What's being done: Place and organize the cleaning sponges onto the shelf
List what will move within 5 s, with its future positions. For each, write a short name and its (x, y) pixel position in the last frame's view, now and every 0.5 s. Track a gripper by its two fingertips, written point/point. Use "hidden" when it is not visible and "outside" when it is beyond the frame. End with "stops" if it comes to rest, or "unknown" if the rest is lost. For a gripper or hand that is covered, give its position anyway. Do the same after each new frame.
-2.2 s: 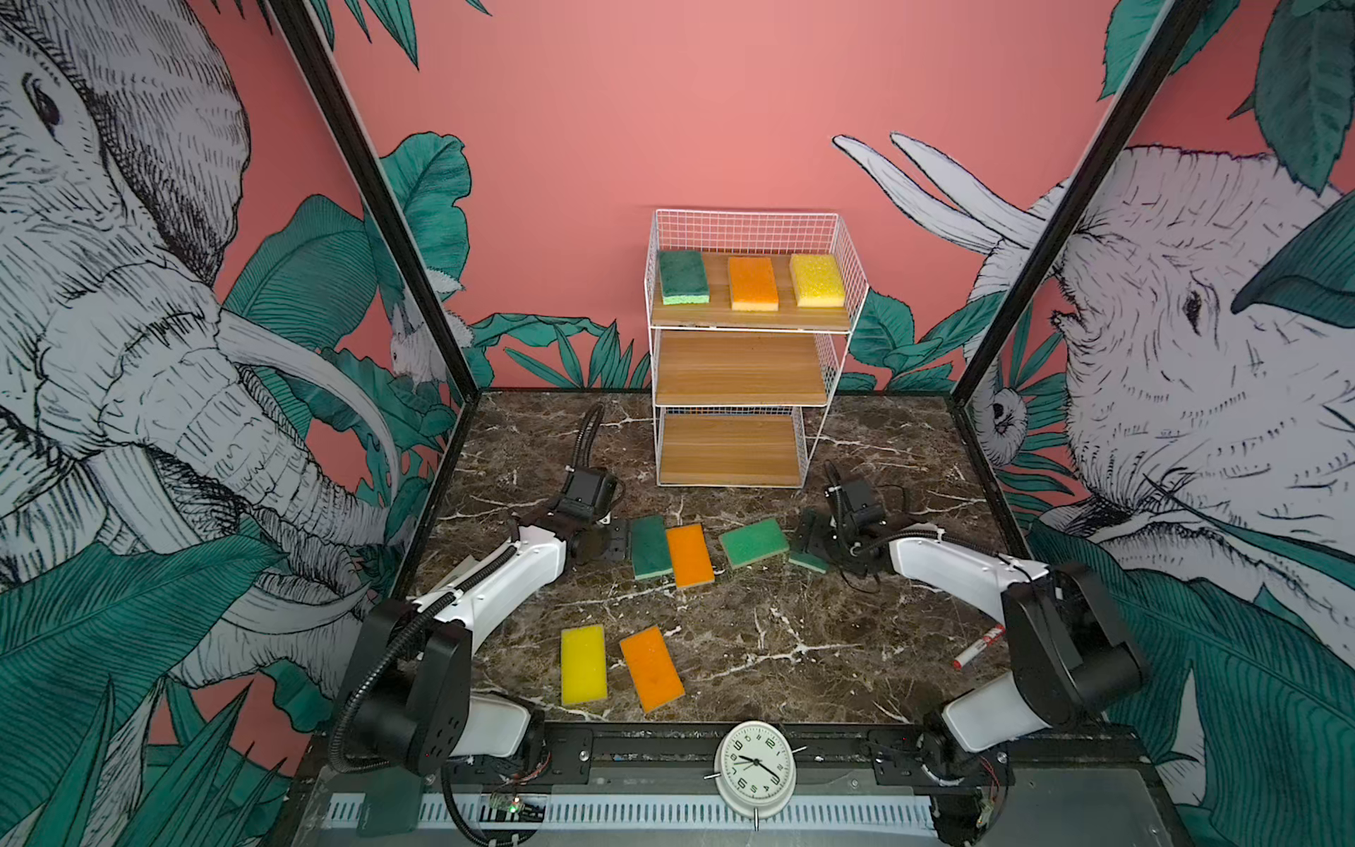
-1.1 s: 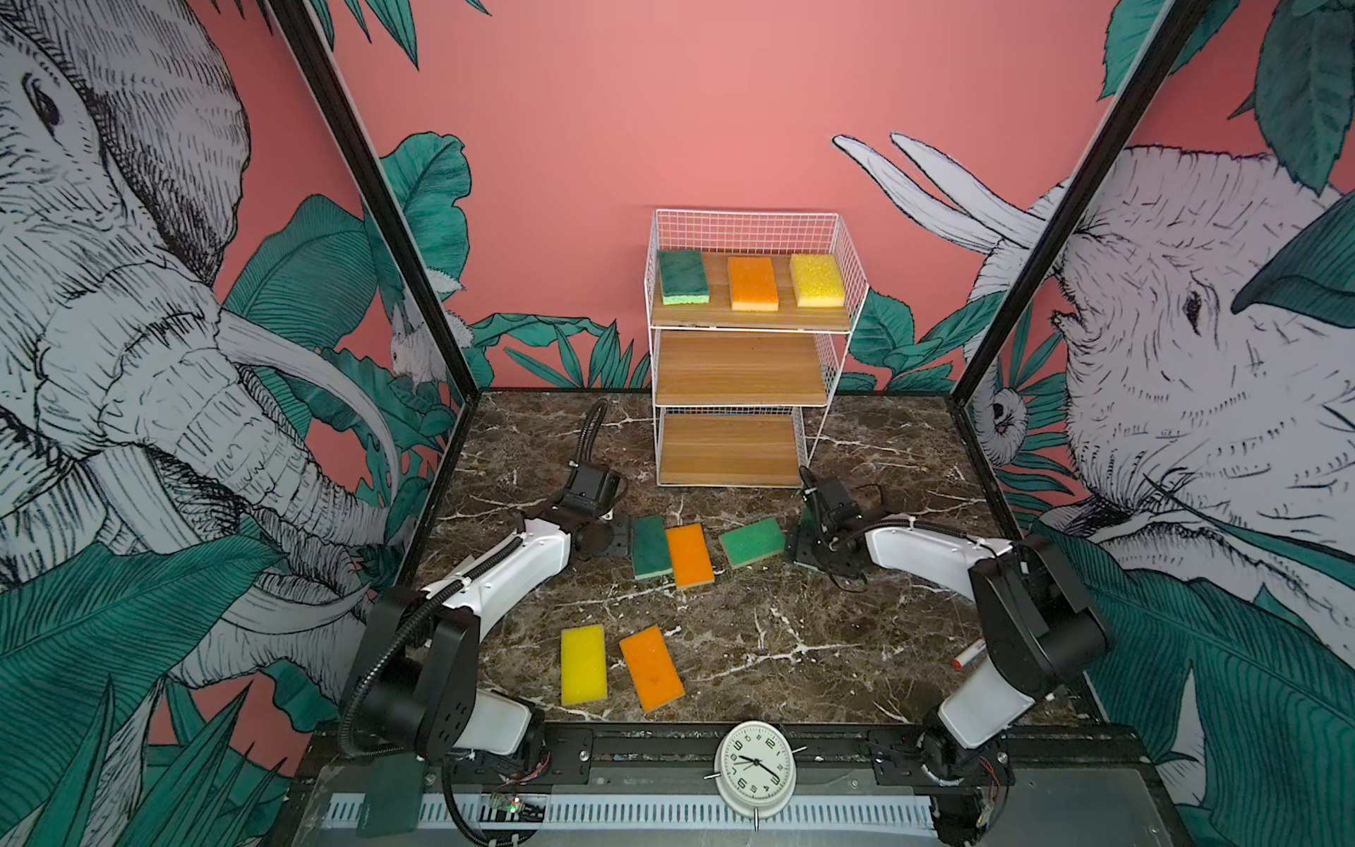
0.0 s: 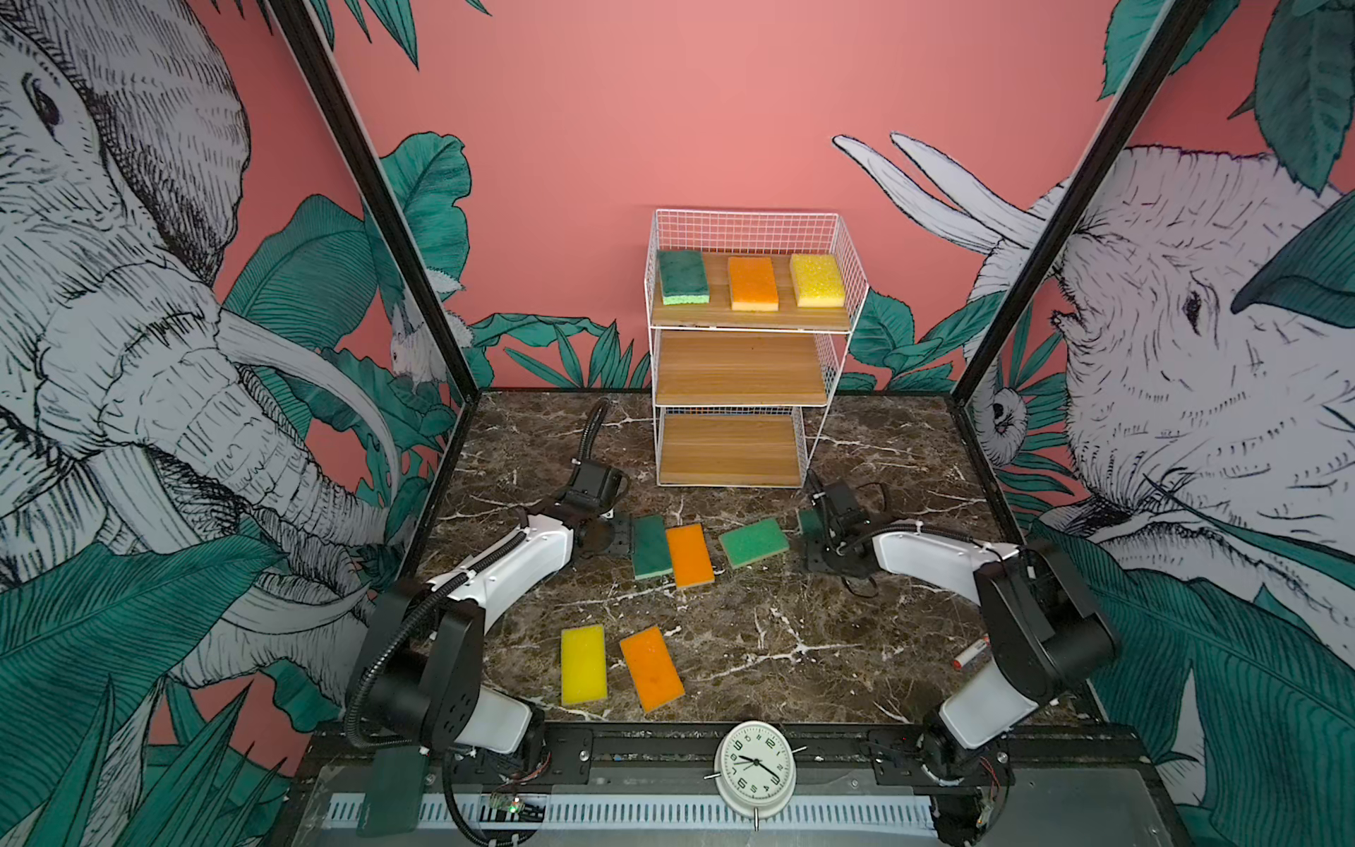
dark green sponge: (813, 536) (813, 529) (811, 510) (803, 447) (796, 409) (793, 397) (791, 387) (790, 377) (792, 375) (802, 360) (804, 358)
right gripper: (800, 536)/(832, 531) (800, 534)/(832, 527) (800, 519)/(832, 510) (794, 459)/(826, 447) (788, 423)/(819, 411) (783, 412)/(815, 400) (780, 402)/(812, 391) (777, 392)/(809, 381) (777, 390)/(811, 379) (788, 375)/(821, 364) (788, 372)/(822, 363)

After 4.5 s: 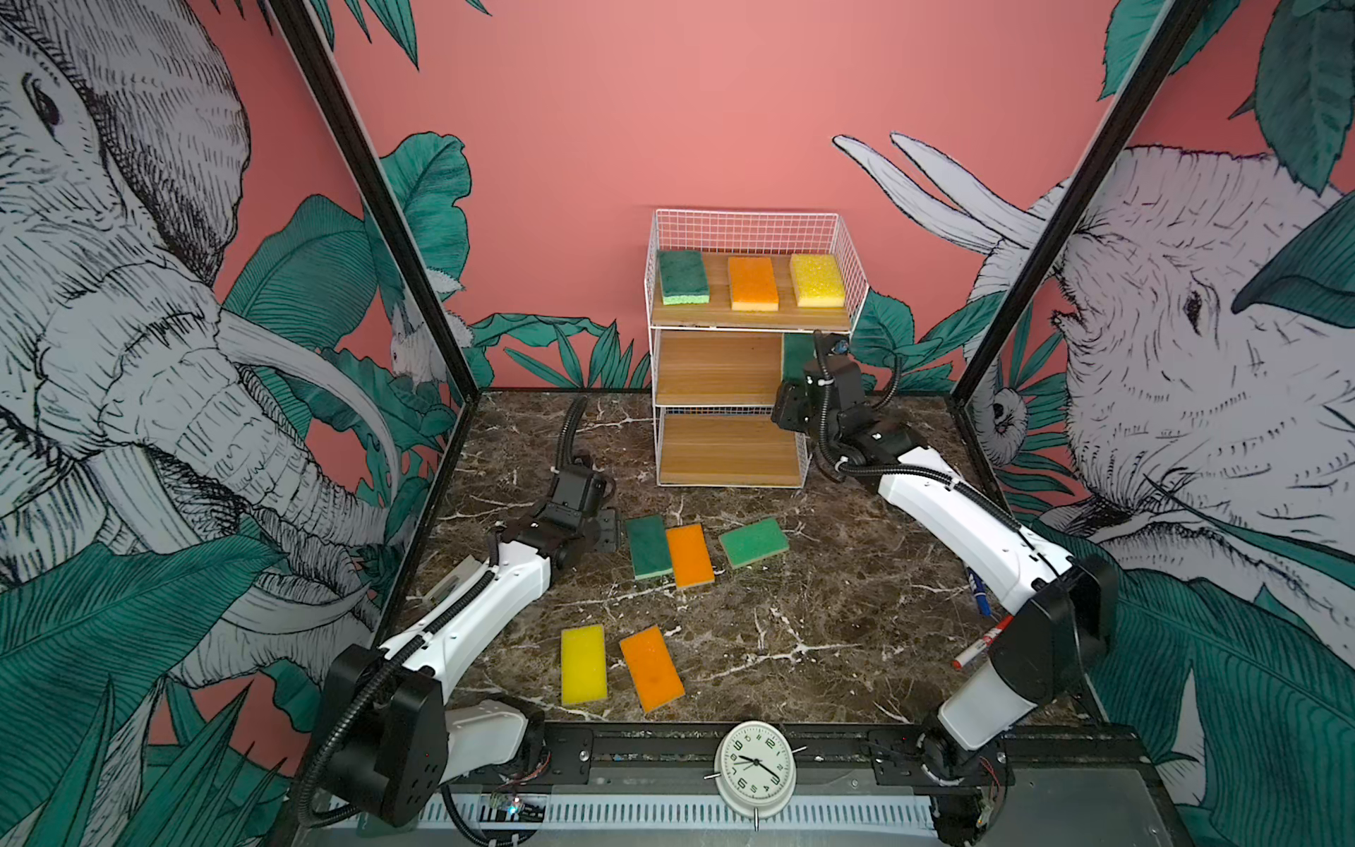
right gripper: (788, 375)/(821, 364) (788, 372)/(822, 363) (789, 370)/(823, 361) (789, 369)/(823, 360) (787, 370)/(822, 361) (788, 371)/(823, 362) (806, 372)/(835, 364) (835, 380)/(855, 372) (826, 385)/(845, 381) stops

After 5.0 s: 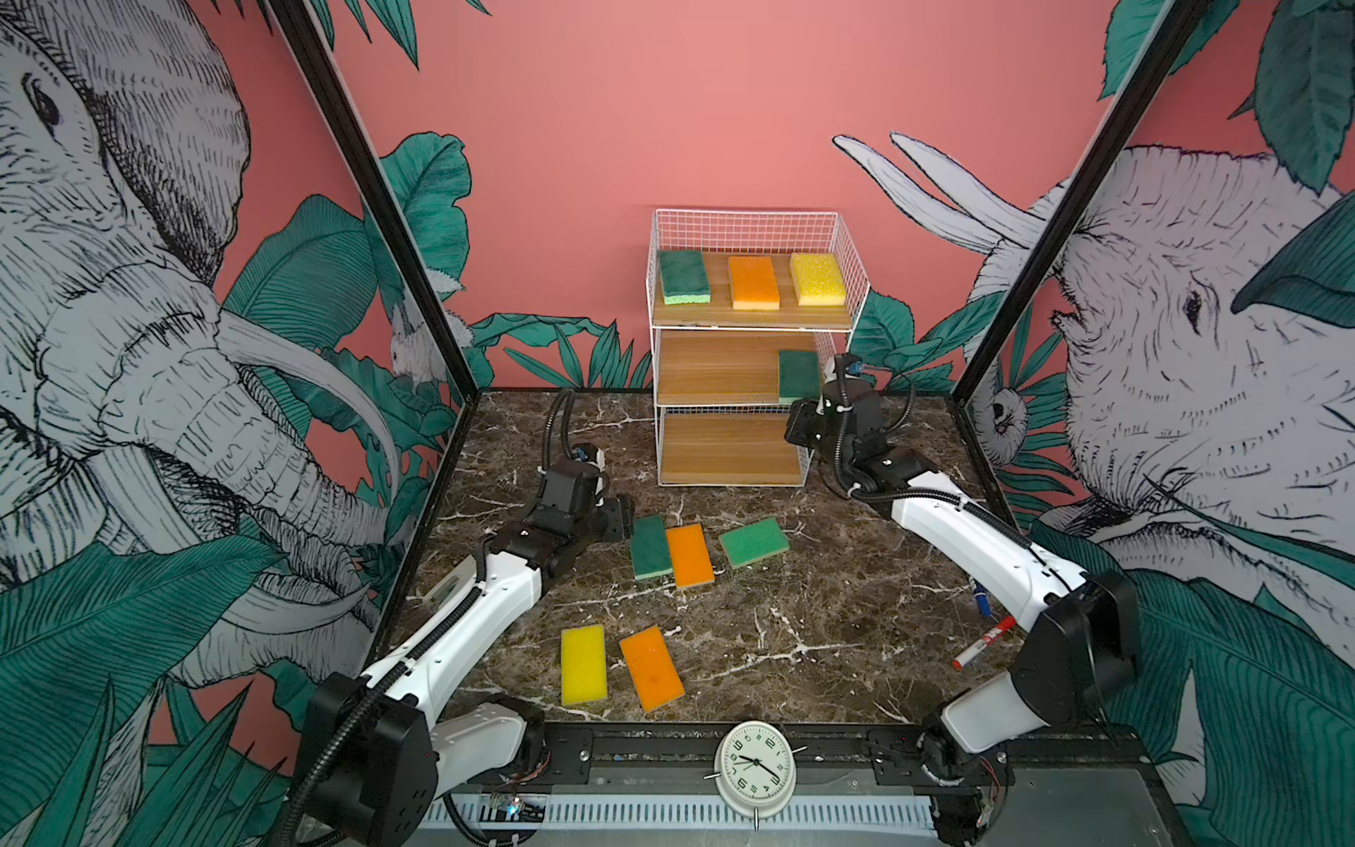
left gripper: (578, 462)/(603, 466) (574, 460)/(600, 464) (574, 458)/(599, 462) (575, 457)/(601, 462) (577, 457)/(603, 462) (578, 457)/(603, 462) (578, 457)/(603, 462) (576, 457)/(602, 462) (571, 461)/(596, 465) (580, 479)/(605, 484) (599, 517)/(622, 525)
right gripper: (824, 379)/(841, 375) (822, 377)/(839, 373) (815, 375)/(832, 371) (808, 371)/(825, 367) (804, 369)/(821, 365) (802, 368)/(819, 364) (801, 367)/(818, 363) (818, 360)/(836, 356) (854, 370)/(875, 365) (865, 440)/(886, 438) (868, 474)/(889, 472)

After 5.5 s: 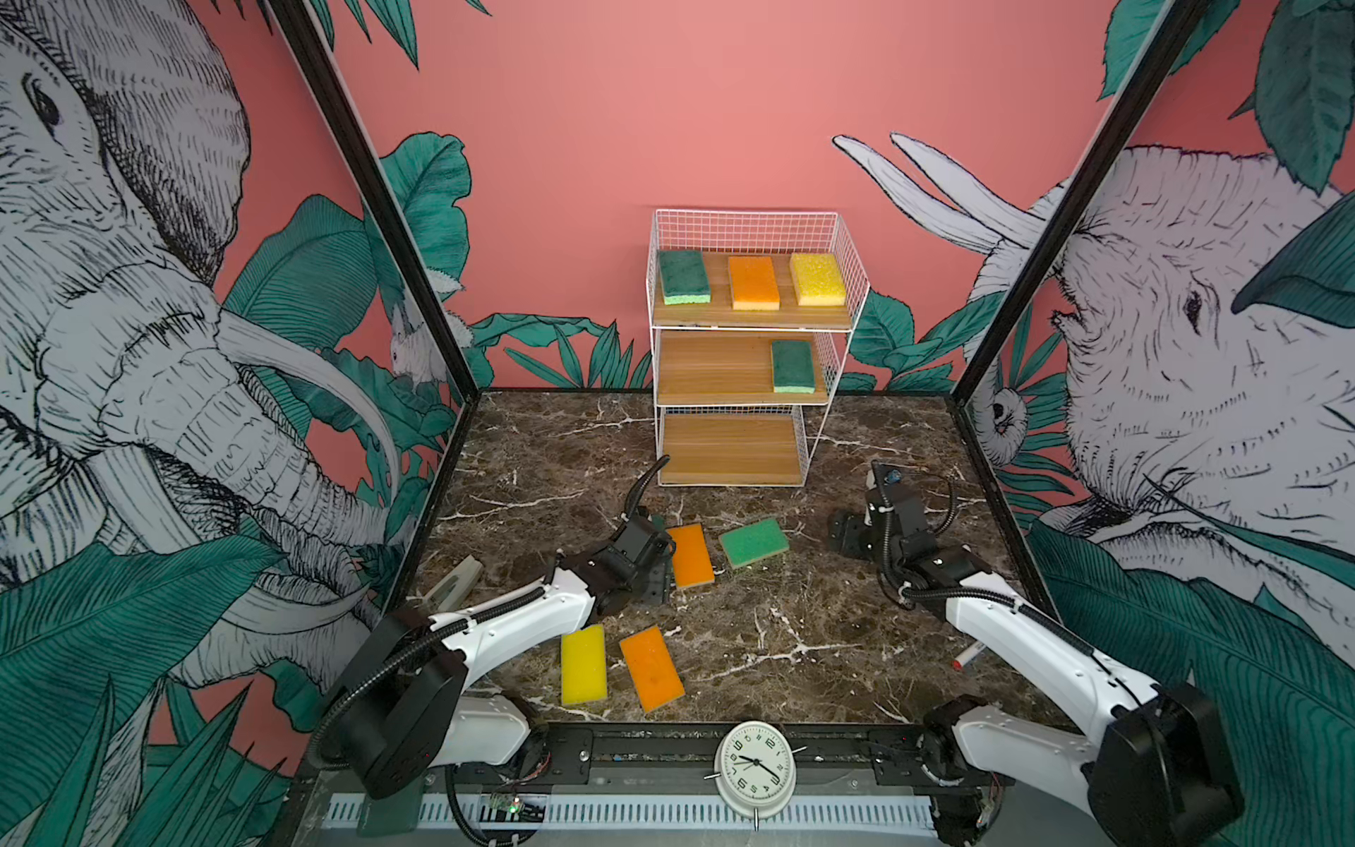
orange sponge: (690, 557) (690, 557) hidden hidden hidden hidden hidden hidden (737, 420) (741, 389) (746, 374)
left gripper: (637, 527)/(663, 538) (667, 534)/(699, 544) (672, 538)/(709, 542) (676, 542)/(716, 541) (678, 546)/(716, 542) (680, 551)/(716, 544) (680, 549)/(716, 542) (690, 509)/(728, 508) (714, 426)/(754, 430) (718, 396)/(758, 400) (724, 381)/(763, 385)
right gripper: (868, 483)/(889, 481) (870, 487)/(891, 485) (877, 492)/(898, 490) (882, 497)/(903, 494) stops

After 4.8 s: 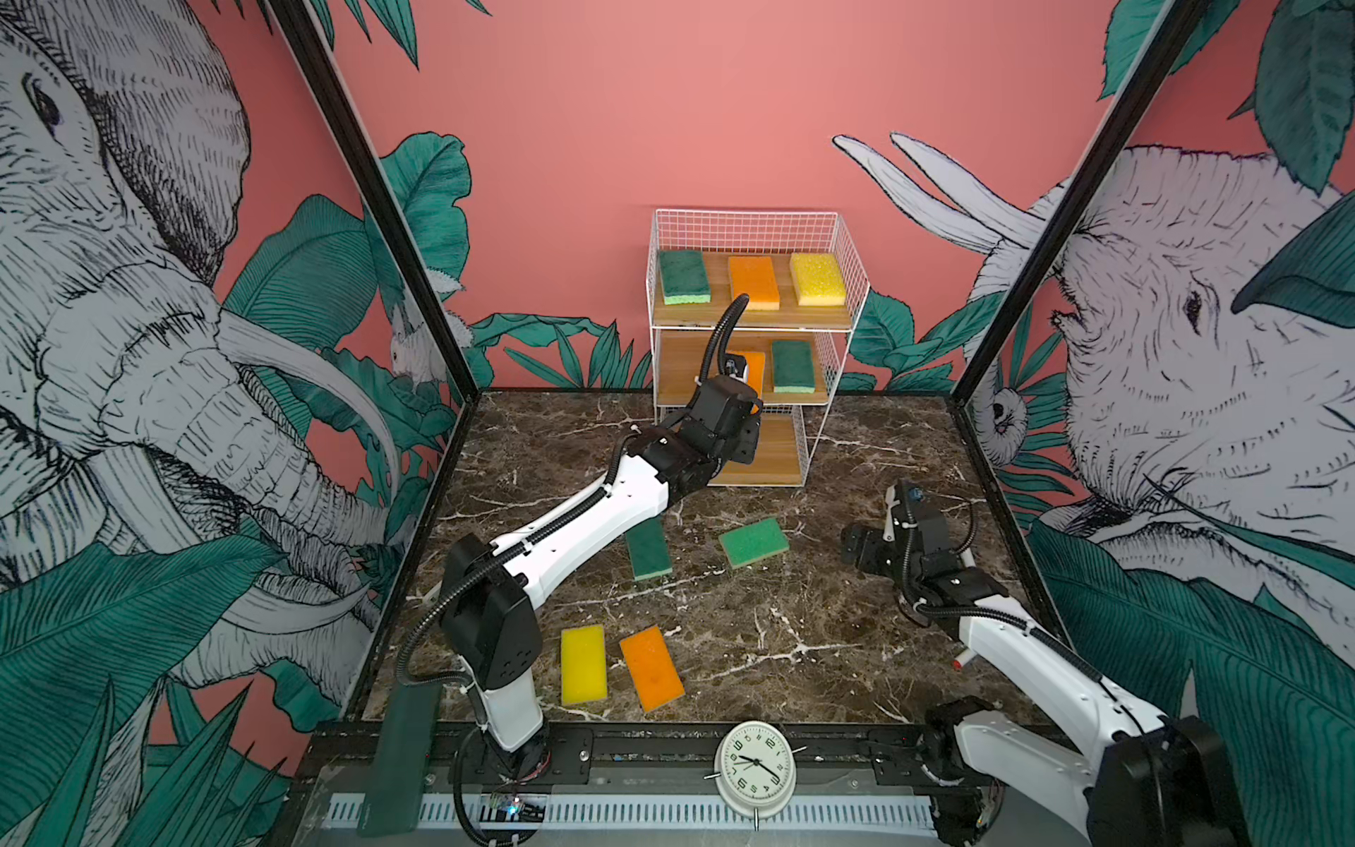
left gripper: (722, 385)/(762, 390) (726, 375)/(764, 379) (728, 370)/(766, 374) (725, 368)/(765, 372) (722, 368)/(762, 371) (716, 361)/(758, 366) (706, 344)/(742, 351) (701, 341)/(730, 347) (701, 352)/(725, 354) stops

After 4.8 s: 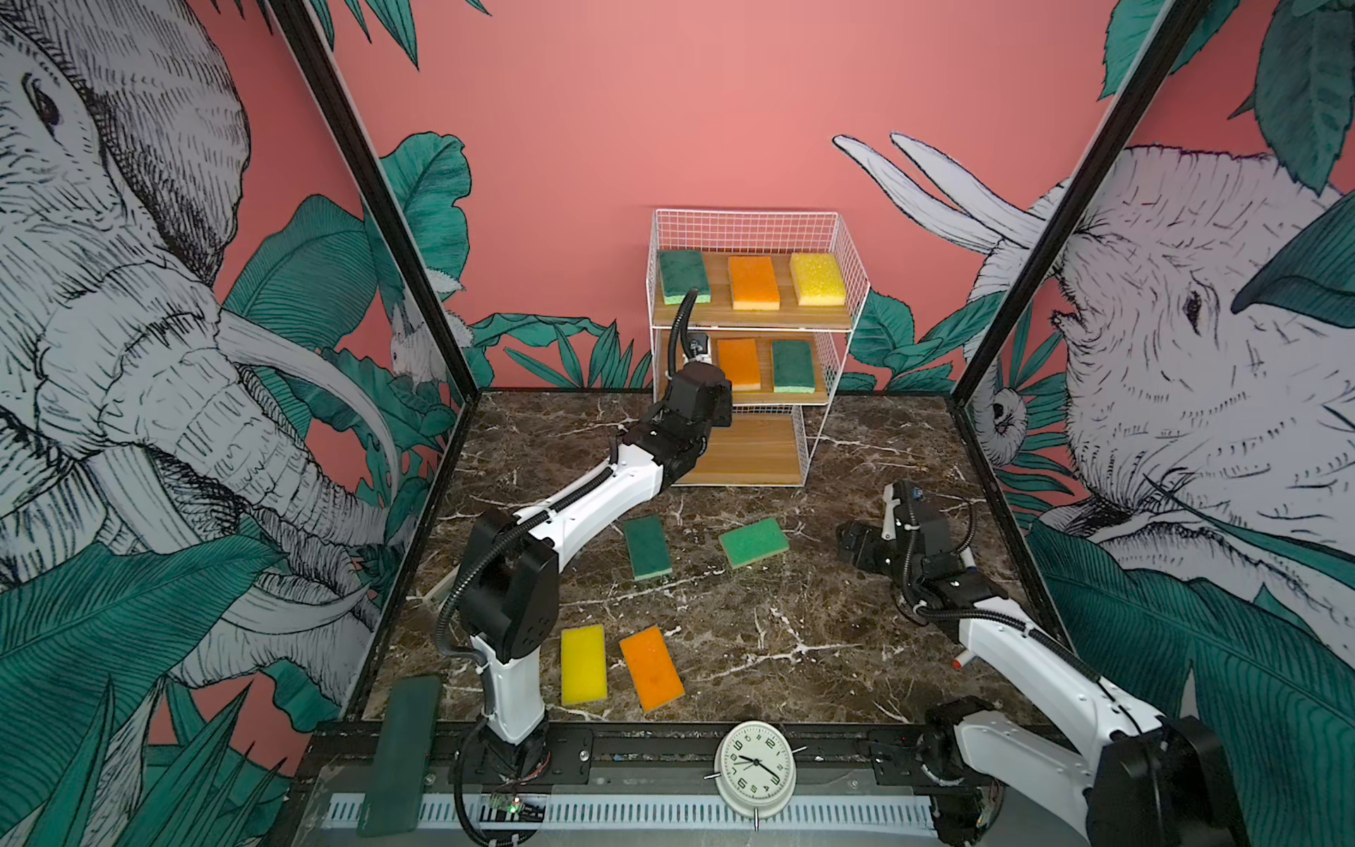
left gripper: (692, 354)/(711, 356) (710, 358)/(730, 359) (724, 361)/(745, 361) (721, 358)/(742, 358) (715, 358)/(736, 358) (711, 358)/(733, 358) (711, 360)/(733, 360) (709, 365)/(730, 366) (686, 382)/(708, 385) (650, 420)/(674, 426) (634, 474)/(662, 482)

